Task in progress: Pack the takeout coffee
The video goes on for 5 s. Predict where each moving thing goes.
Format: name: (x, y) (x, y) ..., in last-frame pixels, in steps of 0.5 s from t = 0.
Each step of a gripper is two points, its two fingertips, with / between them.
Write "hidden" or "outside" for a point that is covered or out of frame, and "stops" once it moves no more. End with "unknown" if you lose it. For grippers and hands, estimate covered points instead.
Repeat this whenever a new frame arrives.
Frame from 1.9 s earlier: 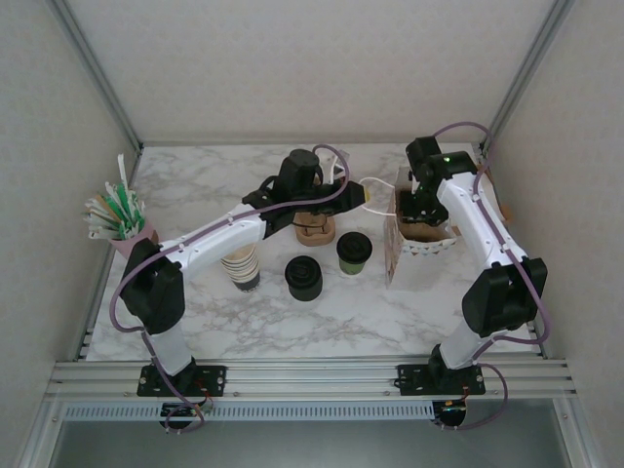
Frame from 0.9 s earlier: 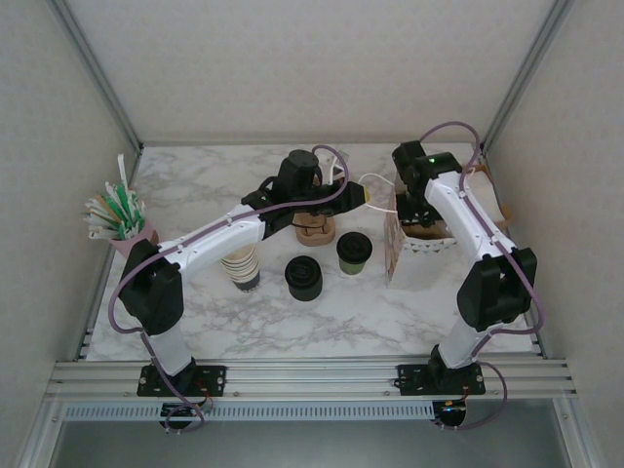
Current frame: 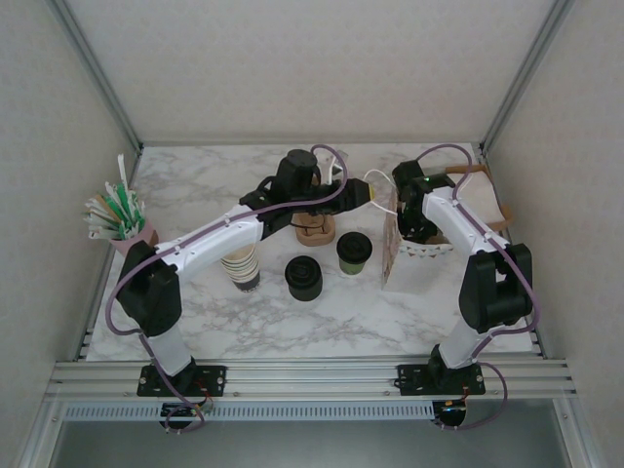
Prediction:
robot's left gripper: (361, 199)/(373, 194) (344, 187)/(363, 180) (338, 190)/(359, 182) (338, 189)/(359, 181) (332, 185)/(354, 177) (322, 171)/(343, 162) (306, 170)/(327, 161) (286, 173)/(312, 167) (261, 171)/(287, 164) (255, 176)/(280, 166) (267, 186)/(291, 176)
robot's right gripper: (406, 238)/(413, 237) (403, 226)/(410, 225) (399, 232)/(410, 231) (396, 234)/(412, 232) (396, 221)/(415, 219) (400, 206)/(430, 206) (402, 185)/(439, 188) (388, 188)/(426, 189) (329, 228)/(363, 215) (321, 239)/(357, 225) (325, 243)/(360, 230)

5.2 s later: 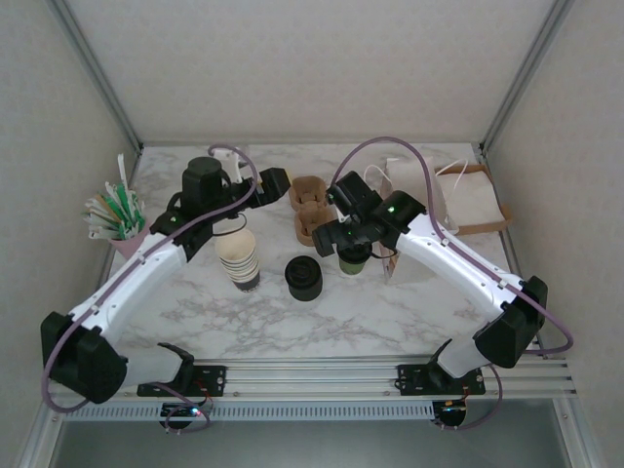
green coffee cup with black lid: (354, 253) (354, 253) (354, 253) (354, 253) (354, 253) (354, 253) (353, 253) (350, 251) (344, 248) (338, 245) (346, 227)
robot's left gripper: (264, 183)/(288, 176) (260, 175)/(286, 169) (269, 179)/(296, 175) (266, 186)/(292, 186) (268, 189)/(294, 191) (271, 192)/(297, 193) (273, 192)/(298, 193) (273, 192)/(299, 193) (273, 192)/(299, 193) (270, 187)/(295, 189) (274, 174)/(299, 175)
robot's right gripper: (324, 241)/(359, 228) (321, 246)/(354, 231) (329, 239)/(360, 227) (339, 239)/(370, 230) (340, 243)/(372, 234) (341, 249)/(369, 239) (341, 252)/(367, 242) (341, 252)/(366, 243) (334, 257)/(357, 247) (331, 247)/(355, 237) (342, 229)/(368, 219)

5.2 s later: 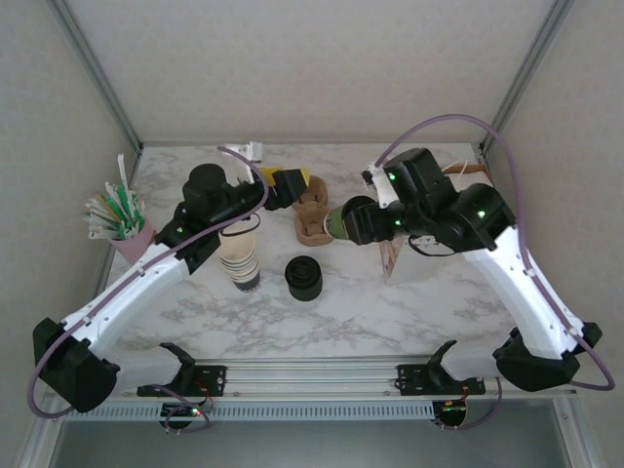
patterned paper bag with white handles: (416, 223) (416, 223) (416, 223) (416, 223) (415, 223) (409, 224) (396, 227) (390, 226) stops
green coffee cup with black lid: (349, 219) (390, 202) (418, 192) (425, 193) (419, 204) (411, 214) (402, 217) (396, 218) (392, 218) stops
robot's left gripper: (283, 170)/(306, 171) (322, 164)/(340, 165) (360, 173)/(374, 174) (372, 179)/(375, 180) (373, 181)/(373, 181) (363, 184)/(363, 184) (357, 189)/(357, 189) (348, 182)/(348, 182) (345, 185)/(345, 185) stops
robot's right gripper: (352, 224)/(378, 215) (391, 212)/(421, 204) (419, 198)/(453, 195) (419, 189)/(452, 189) (409, 203)/(438, 202) (402, 211)/(431, 210) (391, 215)/(419, 212) (385, 216)/(412, 213) (378, 219)/(405, 215) stops

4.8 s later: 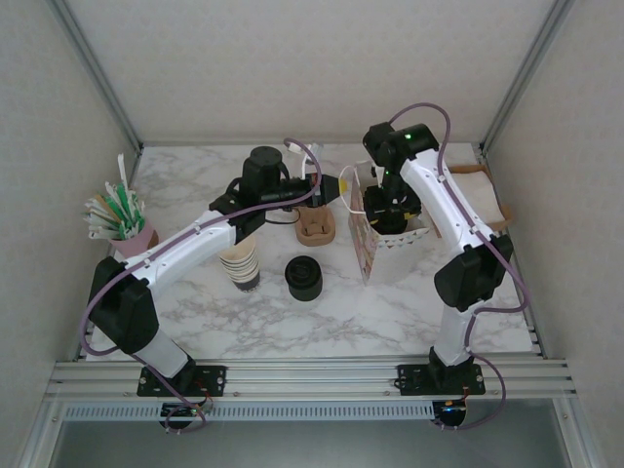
robot's right gripper: (377, 221)/(403, 217) (376, 223)/(402, 219) (374, 222)/(399, 219) (372, 222)/(397, 219) (373, 223)/(397, 220) (373, 223)/(398, 220) (373, 225)/(398, 221) (373, 225)/(398, 222) (375, 228)/(400, 225) (377, 233)/(402, 229) (376, 233)/(400, 230)

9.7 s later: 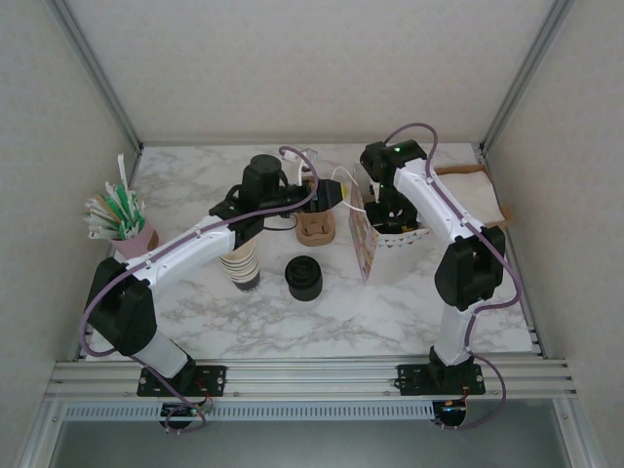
green coffee cup with black lid: (388, 231) (388, 231) (388, 231) (388, 231) (388, 231) (388, 232) (387, 233) (387, 234) (387, 242) stops
robot's right gripper: (376, 237)/(401, 233) (377, 237)/(402, 233) (377, 237)/(401, 233) (376, 237)/(401, 232) (376, 235)/(401, 231) (375, 235)/(401, 231) (374, 235)/(402, 230) (373, 235)/(402, 230) (373, 231)/(404, 227) (373, 227)/(404, 222) (374, 222)/(406, 217)

